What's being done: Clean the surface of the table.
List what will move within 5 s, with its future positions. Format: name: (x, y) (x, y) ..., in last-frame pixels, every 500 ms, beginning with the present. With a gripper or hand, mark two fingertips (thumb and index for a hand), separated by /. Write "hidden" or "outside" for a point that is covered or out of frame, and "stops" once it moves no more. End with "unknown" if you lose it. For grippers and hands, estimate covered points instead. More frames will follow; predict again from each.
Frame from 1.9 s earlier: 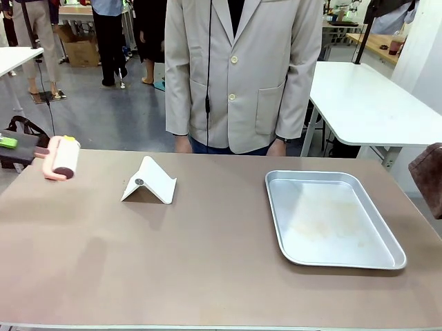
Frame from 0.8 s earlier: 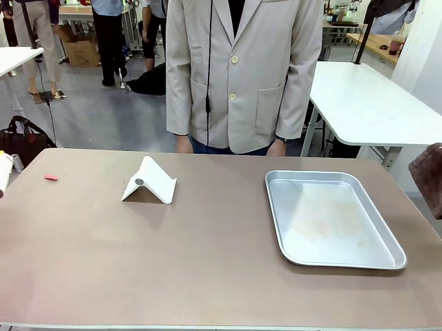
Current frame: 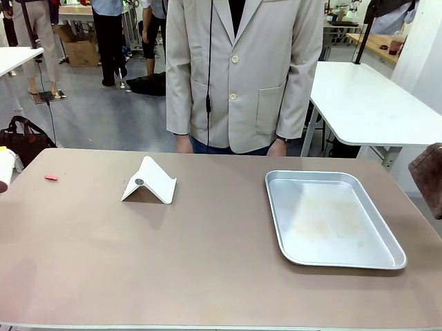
pink lint roller with black handle: (1, 169) (3, 163) (8, 167) (14, 170) (22, 172) (38, 170) (55, 165) (48, 161) (26, 158) (5, 154) hidden
small red scrap: (51, 178) (51, 178) (51, 178) (51, 178) (51, 178) hidden (83, 162) (65, 160) (36, 156) (7, 152) hidden
robot's left gripper: outside outside outside outside outside (14, 162)/(11, 168) (39, 157)/(37, 163) (33, 140)/(31, 146) outside outside outside

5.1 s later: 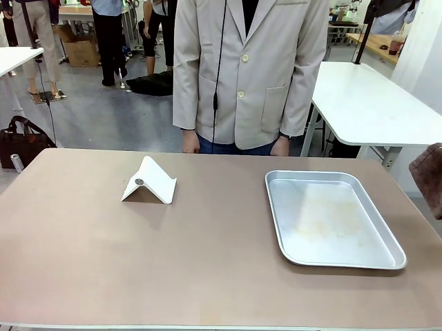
pink lint roller with black handle: hidden hidden hidden (1, 156) (4, 145) (40, 130) (104, 129) (130, 146) (136, 153) (137, 155) (142, 156)
small red scrap: hidden hidden hidden hidden (19, 126) (67, 123) (133, 125) (156, 145) (161, 152) (162, 154) (166, 158)
brown cloth: (434, 178) (434, 178) (434, 178) (435, 170) (396, 150) (325, 142) (266, 153) (244, 165) (239, 171) (238, 173) (226, 183)
hand on the left: (198, 151)/(193, 158) (200, 150)/(195, 157) (197, 150)/(192, 157) (195, 152)/(190, 158) (194, 154)/(190, 161) (194, 155)/(189, 162) stops
robot's left gripper: outside outside outside outside outside (6, 115)/(10, 126) (81, 112)/(79, 120) (114, 135)/(110, 141) (121, 142)/(118, 148) (121, 142)/(118, 148) (126, 140)/(122, 146)
robot's right gripper: outside outside outside outside (411, 133)/(412, 130) (320, 129)/(320, 126) (268, 141)/(267, 139) (244, 150)/(244, 147) (240, 160)/(239, 157) (240, 161)/(240, 158) (226, 172)/(225, 170)

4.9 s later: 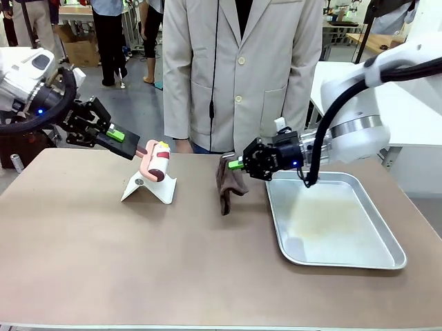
pink lint roller with black handle: (139, 154) (155, 164) (155, 171) (157, 174) (159, 175) (159, 175) (158, 175) (156, 175) stops
small red scrap: (163, 155) (176, 167) (173, 174) (174, 180) (177, 182) (177, 182) (177, 182) (177, 182) (177, 182) (178, 183) (180, 185)
brown cloth: (230, 181) (209, 188) (212, 189) (214, 190) (216, 191) (220, 194) (223, 197) (224, 201) (226, 204) (228, 205) (233, 207)
robot's left gripper: (123, 140)/(119, 146) (144, 149)/(138, 153) (144, 156)/(138, 160) (148, 160)/(142, 163) (150, 161)/(144, 164) (151, 161)/(144, 164) (150, 161)/(143, 164) (147, 161)/(141, 165) (146, 162)/(140, 166) (149, 158)/(130, 170) (146, 162)/(127, 174)
robot's right gripper: (231, 169)/(231, 166) (209, 177)/(208, 174) (210, 176)/(209, 174) (214, 180)/(212, 177) (216, 179)/(215, 177) (220, 182)/(218, 180) (222, 185)/(220, 183) (225, 190)/(224, 188) (232, 192)/(230, 190) (240, 198)/(227, 185) (247, 200)/(227, 182)

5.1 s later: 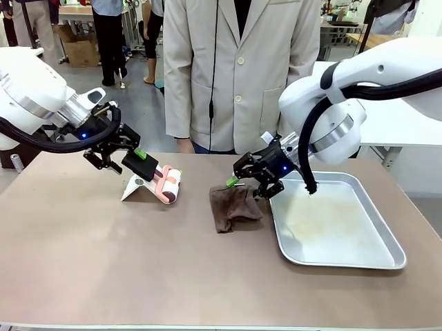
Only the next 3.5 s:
robot's left gripper: (145, 160)/(124, 173) (140, 147)/(118, 162) (116, 137)/(99, 156) (68, 142)/(64, 169) (48, 146)/(52, 177) (39, 141)/(46, 174) stops
robot's right gripper: (247, 201)/(228, 183) (258, 199)/(234, 187) (265, 183)/(242, 165) (294, 175)/(287, 144) (338, 177)/(347, 140) (344, 178)/(355, 142) stops

